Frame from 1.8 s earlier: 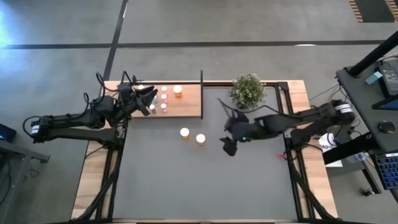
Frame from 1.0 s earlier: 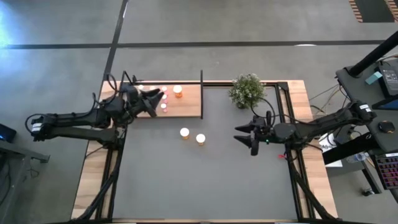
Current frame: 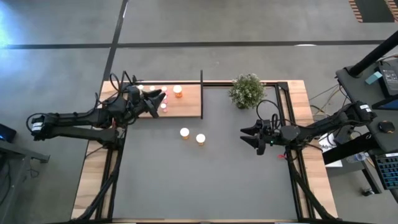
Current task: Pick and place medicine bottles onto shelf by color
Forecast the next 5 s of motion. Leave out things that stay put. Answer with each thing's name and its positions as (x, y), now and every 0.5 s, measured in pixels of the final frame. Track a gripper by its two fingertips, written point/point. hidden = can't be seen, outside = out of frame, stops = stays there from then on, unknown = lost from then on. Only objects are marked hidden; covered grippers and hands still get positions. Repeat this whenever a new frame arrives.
robot's left gripper: (161, 89)/(164, 92) (161, 89)/(164, 92) (161, 90)/(164, 92) (165, 92)/(168, 94) (177, 98)/(179, 101) (189, 106)/(191, 111) (191, 118)/(192, 124) (192, 123)/(193, 130) (186, 122)/(189, 129) (188, 129)/(190, 135) (185, 126)/(188, 137)

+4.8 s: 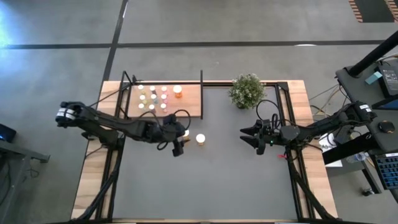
orange pill bottle with white cap: (185, 133) (185, 133) (185, 133) (185, 133) (184, 133) (184, 133) (185, 133) (186, 132) (188, 128) (189, 121) (187, 111)
robot's left gripper: (187, 129)/(190, 138) (184, 125)/(189, 135) (184, 125)/(189, 135) (182, 122)/(190, 132) (179, 123)/(187, 133) (181, 126)/(187, 134) (183, 129)/(187, 134) (185, 128)/(189, 133) (187, 123)/(192, 128) (187, 116)/(192, 121) (186, 107)/(191, 111)

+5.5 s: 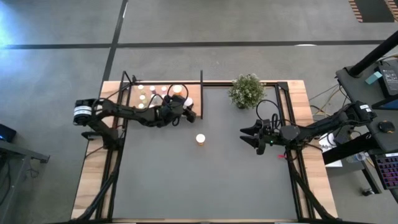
orange pill bottle with white cap: (188, 104) (186, 103) (184, 103) (183, 102) (181, 102) (180, 102) stops
robot's left gripper: (187, 100)/(192, 103) (187, 98)/(193, 101) (182, 99)/(188, 102) (179, 98)/(185, 101) (178, 98)/(184, 101) (177, 99)/(183, 101) (177, 99)/(183, 101) (175, 98)/(181, 100) stops

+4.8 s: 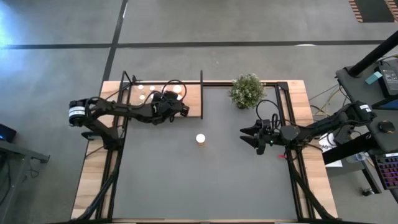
orange pill bottle with white cap: (201, 139) (201, 139) (201, 139) (201, 139) (201, 139) (200, 139) (198, 136) (188, 126) (175, 113) (177, 108) (177, 108)
robot's left gripper: (174, 95)/(182, 99) (174, 93)/(182, 97) (184, 107)/(192, 116) (198, 128)/(204, 140) (199, 129)/(206, 140) (198, 129)/(205, 139) (200, 133)/(203, 138) (179, 114)/(184, 119) (172, 108)/(179, 111) (175, 104)/(181, 107) (174, 104)/(180, 106)

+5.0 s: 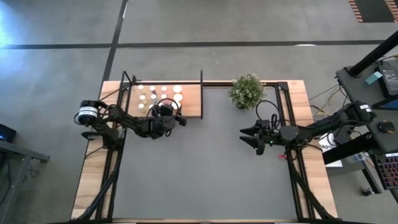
robot's left gripper: (174, 104)/(180, 106) (174, 100)/(182, 104) (161, 88)/(169, 96) (150, 94)/(157, 103) (151, 100)/(157, 108) (153, 102)/(159, 110) (155, 104)/(161, 112) (158, 106)/(164, 114) (160, 111)/(166, 119) (160, 111)/(165, 119) (152, 102)/(158, 110)
robot's right gripper: (241, 136)/(240, 129) (241, 136)/(240, 129) (241, 136)/(240, 129) (241, 136)/(240, 129) (241, 136)/(240, 129) (241, 136)/(240, 129) (241, 136)/(240, 129) (241, 136)/(241, 130) (243, 137)/(242, 131) (255, 130)/(252, 123) (277, 118)/(271, 112)

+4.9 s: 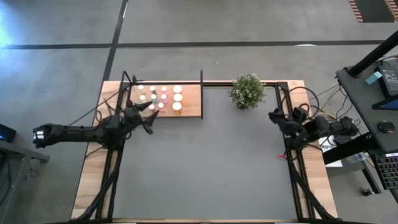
robot's left gripper: (153, 103)/(159, 111) (147, 99)/(153, 106) (142, 96)/(148, 104) (135, 91)/(141, 98) stops
robot's right gripper: (275, 119)/(269, 113) (278, 112)/(273, 106) (282, 95)/(280, 91) (286, 88)/(286, 85) (290, 84)/(291, 82) (285, 84)/(287, 82) stops

